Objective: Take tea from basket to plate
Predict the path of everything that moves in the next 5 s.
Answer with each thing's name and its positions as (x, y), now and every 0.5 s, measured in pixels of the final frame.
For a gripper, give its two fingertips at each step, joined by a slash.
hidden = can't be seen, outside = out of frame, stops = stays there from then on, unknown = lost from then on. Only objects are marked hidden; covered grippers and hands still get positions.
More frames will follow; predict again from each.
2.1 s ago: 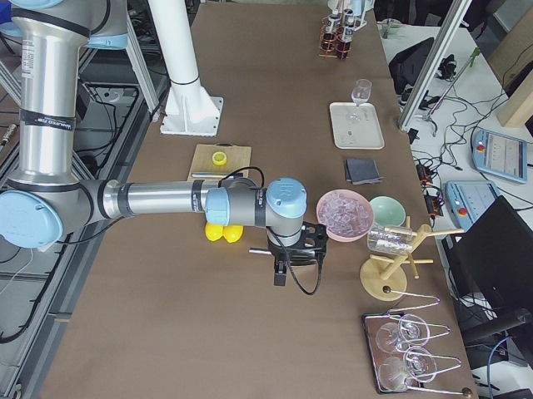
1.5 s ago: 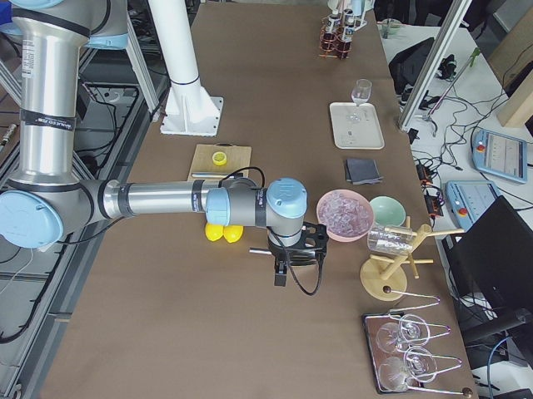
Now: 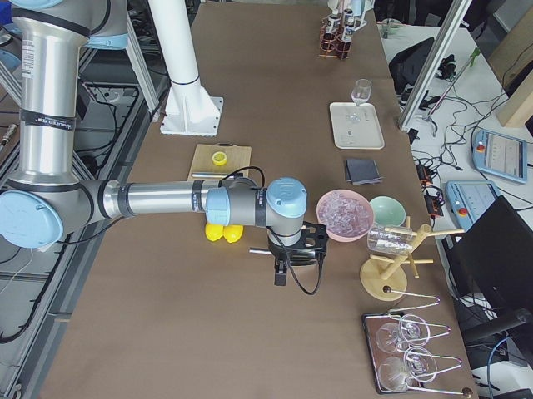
tea bottle with white cap: (346, 40) (346, 40) (346, 40) (346, 40) (345, 39) (344, 38) (342, 38) (340, 34) (335, 36) (325, 56) (315, 75)
copper wire bottle basket: (336, 38) (336, 38) (336, 38) (336, 38) (334, 38) (333, 37) (331, 36) (328, 32) (323, 35) (313, 53) (302, 72)
robot's left gripper: outside outside outside outside outside outside outside outside outside (323, 0)/(319, 1) (312, 25)/(308, 25)
robot's right gripper: (283, 252)/(280, 281) (283, 252)/(280, 281) (281, 247)/(280, 274) (279, 242)/(279, 269) (281, 248)/(280, 275) stops

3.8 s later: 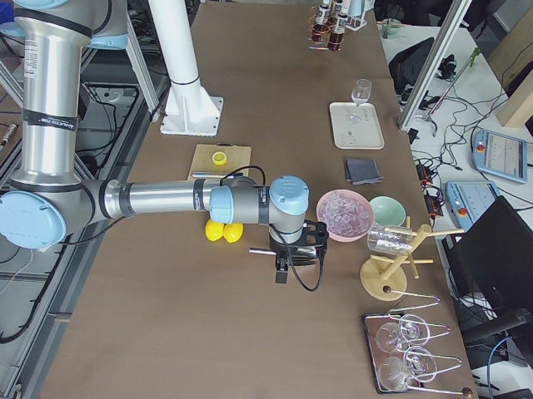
tea bottle with white cap: (338, 31) (328, 50) (318, 69) (308, 87) (304, 94) (300, 100) (297, 106) stops
copper wire bottle basket: (326, 29) (316, 48) (305, 67) (295, 84) (292, 90) (288, 96) (285, 101) stops
robot's left gripper: outside outside (316, 18)/(311, 18) (303, 37)/(298, 37) (293, 51)/(288, 51) (292, 53)/(287, 53) stops
robot's right gripper: (282, 251)/(281, 279) (282, 251)/(281, 279) (282, 251)/(280, 279) (282, 250)/(281, 279) (282, 250)/(281, 278) (283, 245)/(284, 272) (310, 205)/(316, 231) (326, 145)/(339, 164) (316, 111)/(329, 127) (309, 84)/(324, 98) (305, 77)/(320, 89)

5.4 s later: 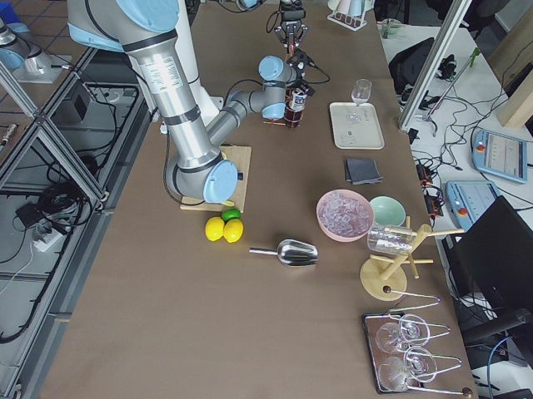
tea bottle with white cap: (297, 106) (297, 106) (297, 106) (297, 105) (306, 94) (314, 82) (324, 75) (340, 88) (347, 99) (355, 111) (357, 115)
copper wire bottle basket: (285, 101) (285, 101) (285, 101) (285, 101) (285, 102) (285, 102) (286, 102) (286, 100) (292, 85) (297, 71) (309, 54)
robot's left gripper: (294, 55)/(289, 55) (294, 55)/(289, 56) (294, 55)/(289, 56) (294, 55)/(289, 56) (294, 56)/(289, 56) (293, 56)/(288, 56) (294, 55)/(289, 56) (294, 53)/(289, 54) (299, 44)/(294, 45) (306, 26)/(301, 26) (319, 3)/(314, 4)
robot's right gripper: (298, 79)/(312, 91) (296, 80)/(310, 92) (298, 84)/(309, 93) (299, 88)/(305, 93) (302, 77)/(307, 81) (312, 63)/(318, 67) (330, 48)/(335, 53) (345, 62)/(351, 66) (360, 81)/(366, 85) (360, 92)/(366, 95) (360, 94)/(365, 98)

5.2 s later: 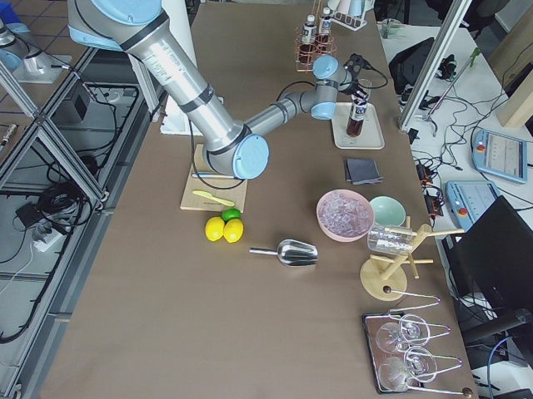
copper wire bottle basket: (315, 48) (321, 42) (328, 35) (334, 29) (335, 31) (336, 33) stops
robot's right gripper: (360, 94)/(365, 98) (359, 96)/(365, 100) (358, 94)/(369, 102) (359, 89)/(374, 99) (355, 90)/(369, 102) (347, 117)/(358, 130) (331, 162)/(336, 179) (306, 218)/(307, 242) (291, 244)/(290, 272) (285, 252)/(281, 280) (281, 257)/(275, 286)

